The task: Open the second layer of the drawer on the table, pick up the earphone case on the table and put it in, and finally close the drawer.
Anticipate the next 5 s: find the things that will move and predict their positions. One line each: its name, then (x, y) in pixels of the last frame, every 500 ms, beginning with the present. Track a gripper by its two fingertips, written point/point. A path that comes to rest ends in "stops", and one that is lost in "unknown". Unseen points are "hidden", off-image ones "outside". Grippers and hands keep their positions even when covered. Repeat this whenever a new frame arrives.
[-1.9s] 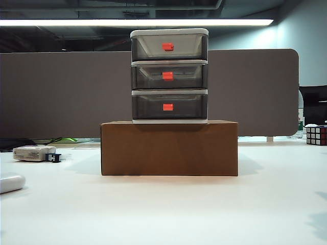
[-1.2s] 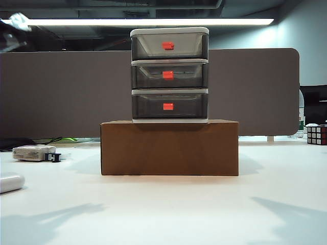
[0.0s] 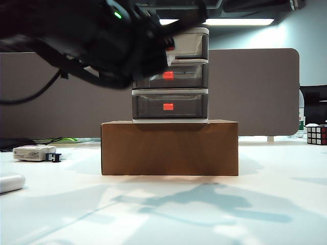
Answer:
translucent drawer with red handle: (170, 77) (170, 77) (170, 77) (170, 77) (170, 77) (170, 77) (170, 76) (171, 76) (176, 73) (181, 70) (181, 70)
robot's left gripper: (161, 67)/(165, 65) (155, 78)/(169, 76) (156, 78)/(172, 75) (158, 76)/(175, 73) (160, 75)/(177, 72) (160, 77)/(176, 74) (166, 78)/(174, 77) (169, 77)/(173, 77) (186, 74)/(191, 74) (188, 80)/(193, 80) (152, 11)/(158, 10)
robot's right gripper: (225, 14)/(225, 14) (198, 9)/(198, 9) (186, 18)/(186, 18) (183, 18)/(183, 18) (182, 24)/(182, 24) (184, 35)/(184, 35) (184, 35)/(184, 35) (183, 37)/(183, 37) (183, 41)/(183, 41) stops

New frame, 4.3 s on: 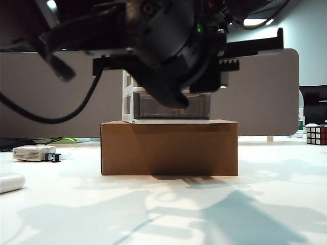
white earphone case: (8, 183) (8, 183) (8, 183) (8, 183) (8, 183) (8, 183) (8, 183) (7, 183) (7, 183) (6, 183) (12, 175)
robot's left gripper: (192, 78)/(197, 78) (176, 49)/(182, 48) (100, 6)/(104, 5) (26, 78)/(28, 76) outside/(15, 126) outside/(2, 151) outside/(20, 157) outside/(22, 191) outside/(6, 187) outside/(11, 188) outside/(11, 186)
robot's right gripper: (183, 40)/(183, 40) (183, 41)/(183, 41) (195, 14)/(195, 14) outside (222, 19)/(222, 19) (222, 33)/(222, 33) stops

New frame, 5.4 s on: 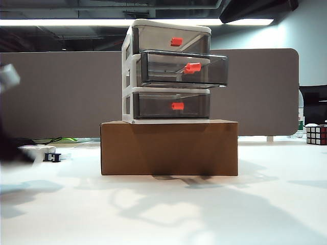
white earphone case: (21, 158) (67, 40) (157, 13) (162, 38) (164, 67) (165, 75) (162, 76) hidden hidden hidden hidden
translucent drawer with red handle: (181, 69) (181, 69) (181, 69) (181, 69) (180, 70) (180, 70) (178, 71) (169, 74) (159, 77) stops
white three-drawer cabinet: (166, 73) (166, 73) (166, 73) (166, 73) (166, 73) (166, 73) (166, 73) (166, 73) (160, 76) stops
robot's left gripper: (15, 163)/(26, 163) (61, 38)/(68, 36) (157, 14)/(170, 16) (162, 23)/(177, 27) (161, 23)/(181, 27) (197, 36)/(199, 35) (167, 63)/(169, 63) (156, 77)/(158, 77) (135, 76)/(137, 77) (149, 49)/(152, 50) outside
robot's right gripper: (222, 26)/(222, 26) (229, 13)/(229, 13) (232, 7)/(232, 7) (236, 2)/(236, 2) outside outside (165, 14)/(165, 14) (171, 34)/(171, 34) (173, 37)/(173, 37) outside outside

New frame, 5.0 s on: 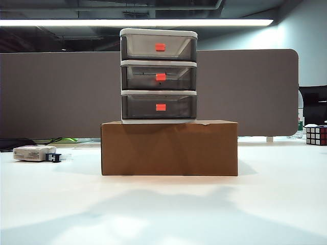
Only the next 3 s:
robot's left gripper: outside outside (14, 44)/(16, 43) outside outside outside outside
robot's right gripper: outside (320, 3)/(320, 3) (315, 66)/(315, 66) (322, 73)/(322, 73) outside outside outside

